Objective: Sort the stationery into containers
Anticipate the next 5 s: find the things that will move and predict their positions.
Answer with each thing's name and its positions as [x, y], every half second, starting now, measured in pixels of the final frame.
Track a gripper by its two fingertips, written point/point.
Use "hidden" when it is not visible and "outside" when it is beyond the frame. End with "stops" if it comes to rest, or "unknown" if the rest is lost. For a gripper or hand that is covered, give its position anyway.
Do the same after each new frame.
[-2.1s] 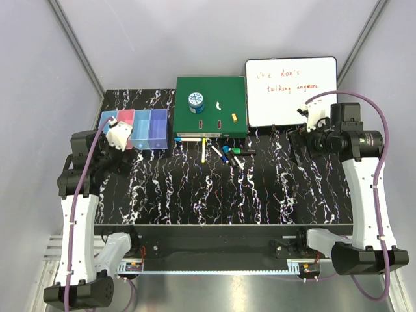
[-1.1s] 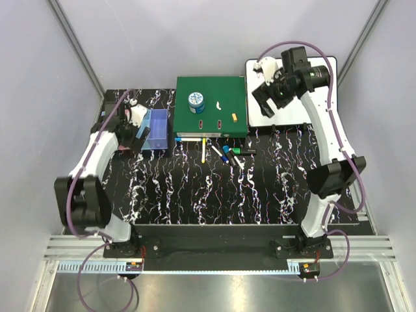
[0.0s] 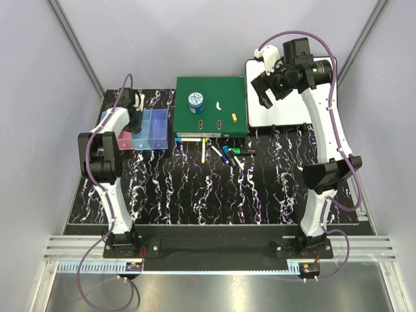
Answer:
blue and pink compartment tray: [133, 129] [135, 133] [139, 147] [146, 159] [157, 166] [162, 168] [168, 176] stops
robot's left gripper: [132, 131]/[137, 132] [135, 135]/[135, 135] [134, 152]/[134, 152] [144, 163]/[144, 163] [152, 167]/[152, 168] [158, 169]/[159, 169] [165, 175]/[165, 175] [160, 178]/[173, 185] [163, 158]/[176, 167] [159, 149]/[176, 161] [154, 145]/[172, 157]
robot's right gripper: [261, 103]/[278, 88] [260, 103]/[278, 88] [259, 103]/[277, 88] [258, 112]/[275, 98] [260, 117]/[277, 102] [258, 122]/[275, 107] [255, 125]/[272, 110] [244, 117]/[260, 107] [232, 120]/[244, 112] [231, 121]/[238, 116] [233, 118]/[234, 116]

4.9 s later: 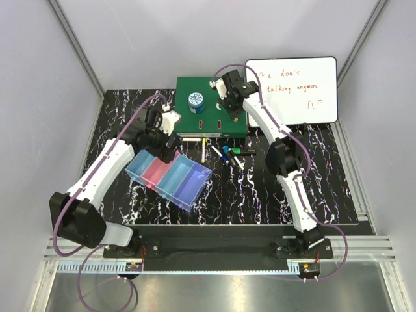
small orange eraser: [235, 118] [229, 122] [219, 145] [210, 173] [201, 172] [197, 176] [193, 183] stops
robot's left gripper: [156, 145]/[173, 158] [126, 141]/[148, 147] [121, 136]/[144, 141] [117, 128]/[141, 134] [117, 127]/[140, 134] [116, 127]/[140, 133] [116, 127]/[140, 133] [121, 135]/[144, 142] [128, 132]/[149, 139] stops
robot's right gripper: [233, 118]/[234, 116] [230, 121]/[231, 120] [213, 144]/[214, 142] [207, 173]/[207, 171] [197, 172]/[197, 170] [197, 174]/[197, 172] [196, 175]/[197, 169] [202, 144]/[207, 129] [195, 107]/[207, 89] [193, 107]/[205, 91] [188, 106]/[201, 92]

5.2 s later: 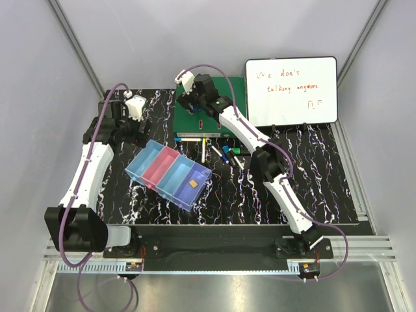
round blue jar with patterned lid: [196, 103] [197, 104] [199, 106] [200, 120] [197, 153] [191, 179] [188, 189] stops
robot's right gripper: [187, 106]/[200, 91] [189, 105]/[201, 94] [191, 104]/[202, 95] [198, 115]/[209, 104] [191, 159]/[197, 144] [186, 186]/[189, 169] [181, 197]/[182, 180] [180, 199]/[181, 182] [180, 199]/[182, 182] [183, 199]/[184, 182] [187, 202]/[188, 182]

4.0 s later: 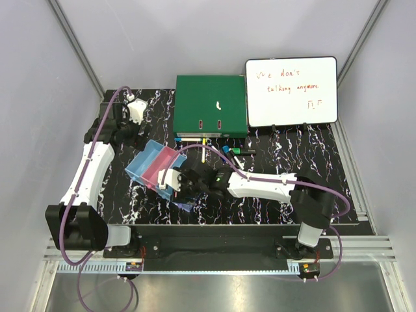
green ring binder: [211, 107] [207, 107] [204, 107] [201, 107] [198, 107] [194, 107] [191, 107] [188, 107] [185, 107] [182, 107] [178, 107]
robot's left gripper: [124, 132]/[145, 142] [124, 132]/[146, 142] [125, 132]/[146, 142] [125, 132]/[146, 142] [134, 136]/[154, 147] [139, 147]/[157, 157] [144, 155]/[161, 165] [144, 160]/[161, 171] [143, 161]/[160, 170] [142, 160]/[160, 169] [141, 154]/[159, 164]
robot's right gripper: [180, 199]/[182, 182] [183, 199]/[184, 182] [187, 202]/[188, 182] [187, 195]/[189, 175] [189, 161]/[196, 140] [222, 122]/[233, 102] [230, 120]/[241, 101] [248, 130]/[261, 114] [260, 119]/[268, 110] [254, 110]/[255, 109] [249, 112]/[249, 112]

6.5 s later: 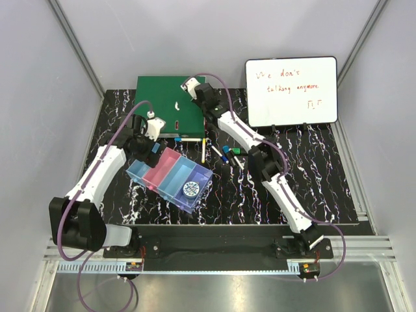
green ring binder: [169, 107] [169, 107] [169, 107] [165, 107] [158, 107] [150, 108] [143, 108] [136, 109] [129, 109] [123, 109] [121, 110]
robot's left gripper: [140, 151]/[158, 162] [161, 133]/[164, 135] [216, 133]/[216, 133] [216, 129]/[216, 129] [204, 119]/[204, 119] [172, 113]/[172, 113] [163, 113]/[163, 113] [183, 120]/[183, 120] [179, 117]/[179, 117] [173, 119]/[173, 119] [164, 116]/[164, 116]
robot's right gripper: [210, 100]/[210, 100] [242, 86]/[260, 73] [260, 85]/[282, 70] [263, 91]/[286, 77] [265, 95]/[288, 82] stops

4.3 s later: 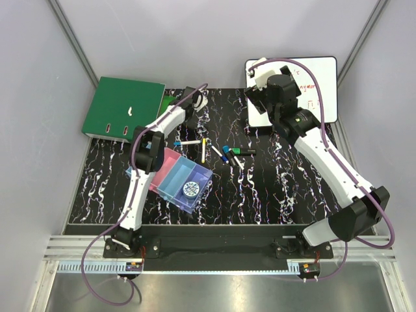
green ring binder: [124, 109] [122, 110] [120, 110] [117, 110] stops
white marker with light blue cap: [187, 142] [187, 142] [187, 142] [187, 142] [187, 142] [187, 142] [187, 142] [187, 142] [188, 135] [180, 115] [151, 138]
robot's left gripper: [177, 119]/[177, 119] [167, 117]/[167, 117] [159, 114]/[159, 114] [169, 115]/[169, 115] [186, 108]/[192, 121] [176, 121]/[177, 139] [180, 132]/[182, 149] [184, 140]/[184, 144] [186, 136]/[187, 136] [178, 114]/[178, 114] [147, 150]/[147, 150]
robot's right gripper: [264, 96]/[287, 83] [265, 96]/[288, 83] [265, 97]/[288, 84] [263, 101]/[286, 87] [261, 110]/[281, 93] [269, 106]/[292, 89] [269, 107]/[291, 89] [270, 106]/[292, 89] [270, 106]/[292, 89] [269, 105]/[292, 88] [266, 105]/[289, 87]

